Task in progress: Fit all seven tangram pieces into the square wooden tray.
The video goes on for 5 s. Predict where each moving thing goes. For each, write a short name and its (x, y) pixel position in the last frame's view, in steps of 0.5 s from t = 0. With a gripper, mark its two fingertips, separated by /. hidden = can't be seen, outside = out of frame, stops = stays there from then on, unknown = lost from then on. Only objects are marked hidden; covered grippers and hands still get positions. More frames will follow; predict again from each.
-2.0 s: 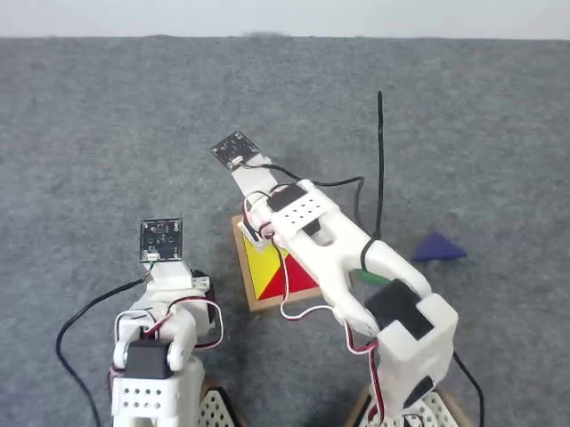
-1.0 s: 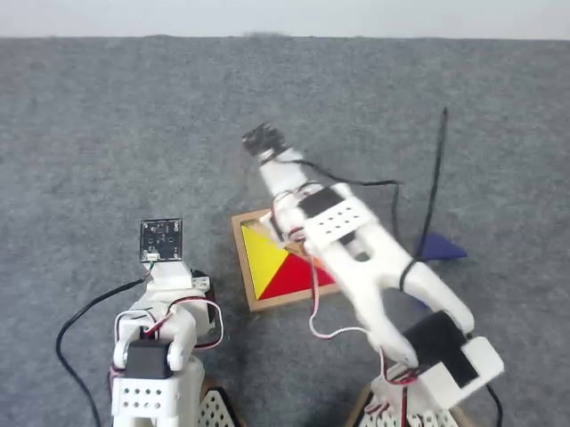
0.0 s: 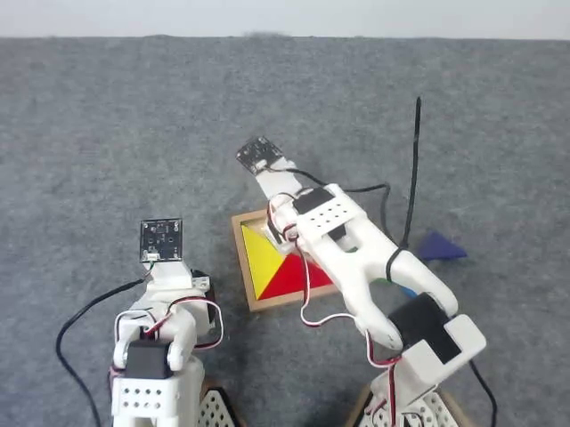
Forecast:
right gripper: (294, 236)/(304, 229) (299, 241)/(308, 234) (303, 244)/(313, 237) (307, 248)/(317, 241) (292, 238)/(302, 231) (279, 231)/(288, 224) (277, 235)/(286, 227) (284, 231)/(293, 223) (290, 230)/(298, 221) stops

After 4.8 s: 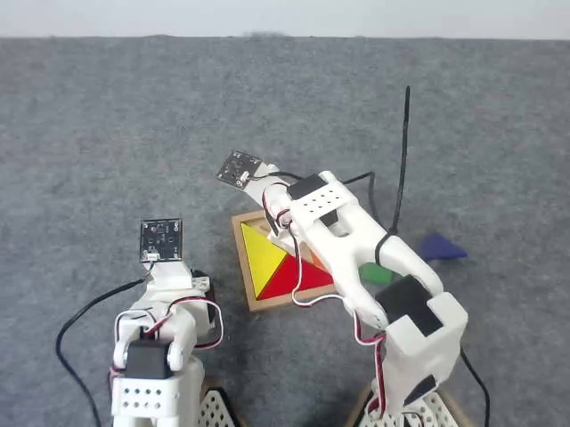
tan triangle: (279, 226) (279, 225) (291, 221) (296, 221) (296, 221) hidden hidden (304, 237) (304, 237) hidden (306, 250)
right gripper: (289, 231)/(297, 222) (293, 229)/(299, 220) (311, 217)/(317, 208) (317, 207)/(325, 198) (285, 215)/(293, 206) (281, 229)/(288, 220) (288, 223)/(296, 215) (297, 213)/(307, 205) (294, 219)/(303, 211) (295, 235)/(304, 227) (321, 244)/(332, 237)

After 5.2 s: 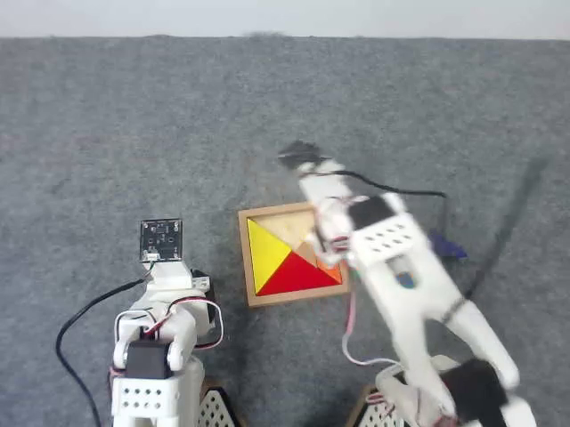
right gripper: (337, 246)/(349, 240) (351, 252)/(372, 246) (366, 257)/(395, 251) (366, 257)/(393, 251) (361, 260)/(388, 254) (358, 257)/(384, 250) (357, 249)/(384, 241) (326, 243)/(350, 231) (284, 240)/(304, 222) stops

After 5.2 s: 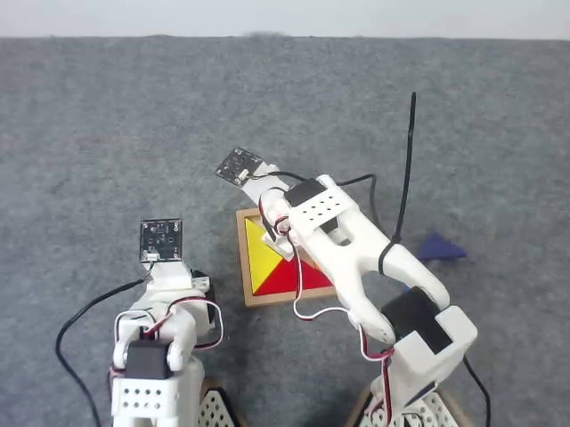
light blue triangle: (415, 290) (415, 290) hidden hidden hidden hidden (413, 284) hidden (321, 217) hidden hidden
right gripper: (281, 241)/(302, 221) (395, 246)/(417, 233) (412, 277)/(434, 265) (406, 300)/(429, 286) (405, 293)/(431, 286) (409, 286)/(427, 282) (405, 277)/(423, 273) (370, 239)/(388, 234) (320, 217)/(337, 211) (294, 211)/(309, 201) (276, 218)/(283, 204)

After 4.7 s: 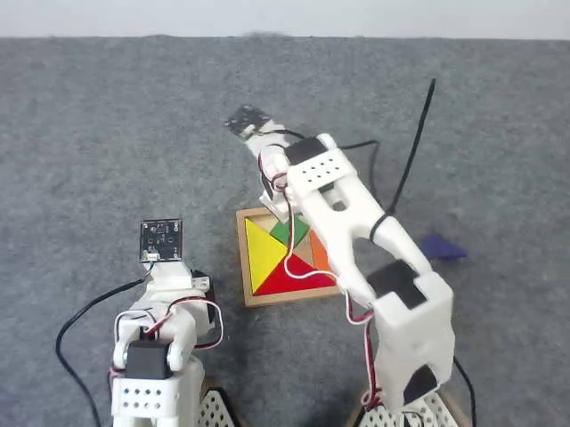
dark purple triangle: (437, 249) (437, 249) (437, 249) (437, 249) hidden hidden (437, 244) (432, 238) (388, 219) (344, 214) (316, 215)
right gripper: (287, 209)/(300, 197) (269, 223)/(272, 208) (266, 226)/(268, 208) (308, 201)/(317, 185) (385, 218)/(406, 208) (414, 231)/(439, 231) (427, 237)/(451, 247) (424, 233)/(442, 240) (379, 216)/(398, 218) (334, 214)/(353, 212) (305, 219)/(324, 213)

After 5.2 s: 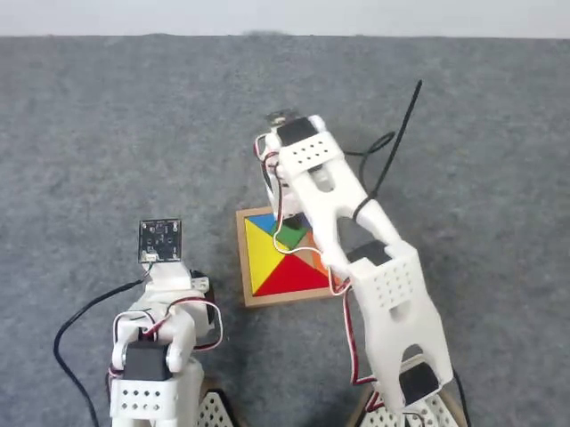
orange parallelogram: (323, 256) (323, 256) (323, 256) (323, 256) (323, 259) (324, 267) (324, 272) stops
tan triangle: (305, 250) (305, 250) (305, 250) (305, 250) (305, 252) (305, 259) stops
dark purple triangle: (307, 214) (305, 212) hidden hidden (304, 214) (315, 227) (322, 235) stops
right gripper: (296, 220)/(315, 213) (289, 206)/(308, 198) (271, 196)/(288, 189) (269, 193)/(282, 187) (284, 200)/(297, 195) (294, 208)/(306, 203) (305, 222)/(316, 217) (317, 235)/(329, 230) (349, 242)/(360, 238) (408, 267)/(418, 267) (466, 293)/(476, 295)

